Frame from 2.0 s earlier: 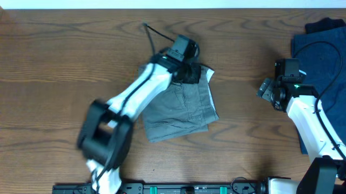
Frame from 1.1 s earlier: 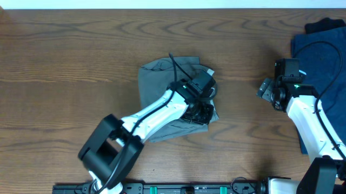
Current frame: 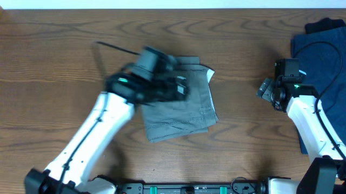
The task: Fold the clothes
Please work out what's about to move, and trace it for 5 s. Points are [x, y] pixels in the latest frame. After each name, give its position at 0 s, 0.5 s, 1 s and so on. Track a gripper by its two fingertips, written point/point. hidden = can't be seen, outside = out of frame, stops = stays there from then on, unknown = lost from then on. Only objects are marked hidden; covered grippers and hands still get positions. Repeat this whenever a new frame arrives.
folded grey shorts: [176, 98] [176, 98] [176, 98] [175, 94] [173, 87] [117, 62] [72, 56] [62, 47] [62, 45] [76, 43] [93, 41]
robot's left gripper: [162, 92]/[186, 91] [128, 99]/[150, 92] [138, 106]/[156, 99] [148, 100]/[153, 98] [147, 82]/[148, 82] [89, 66]/[89, 66] [39, 80]/[39, 80] [73, 65]/[73, 64] [72, 62]/[72, 62] [87, 60]/[87, 60] [93, 59]/[93, 59]

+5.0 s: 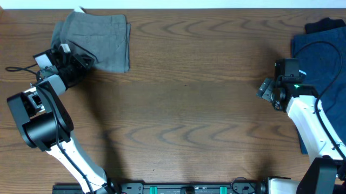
folded grey shorts: [93, 41] [90, 38] [91, 36] stops
robot's left gripper: [93, 59]/[93, 59] [88, 53]/[88, 53] [94, 50]/[94, 50] [96, 44]/[96, 44] [95, 44]/[96, 43] [91, 56]/[102, 41] [78, 46]/[79, 45] [76, 38]/[79, 35] [82, 58]/[85, 56] [66, 39]/[69, 37] [103, 50]/[106, 49]

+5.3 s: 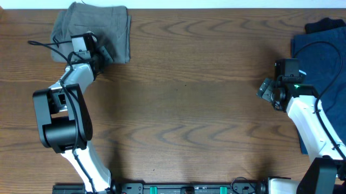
robot's left gripper: [106, 55]/[109, 54] [108, 58]/[109, 58] [110, 64]/[110, 64] [96, 61]/[111, 54] [94, 92]/[117, 80] [105, 125]/[127, 112] [107, 143]/[130, 131] [106, 137]/[130, 127] [119, 121]/[144, 131] [114, 114]/[140, 124] [99, 113]/[127, 115]

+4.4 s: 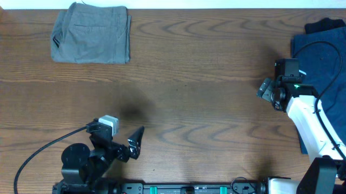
robot's left gripper: [117, 117]/[143, 127] [101, 113]/[129, 116] [94, 110]/[122, 109] [91, 110]/[118, 109] stops
robot's right gripper: [267, 90]/[293, 103] [267, 90]/[293, 103] [267, 90]/[293, 103] [267, 90]/[293, 103] [267, 90]/[293, 103] [267, 90]/[293, 103] [271, 86]/[297, 99] [288, 85]/[315, 103] [280, 105]/[305, 120] [262, 104]/[286, 109] [254, 105]/[280, 105]

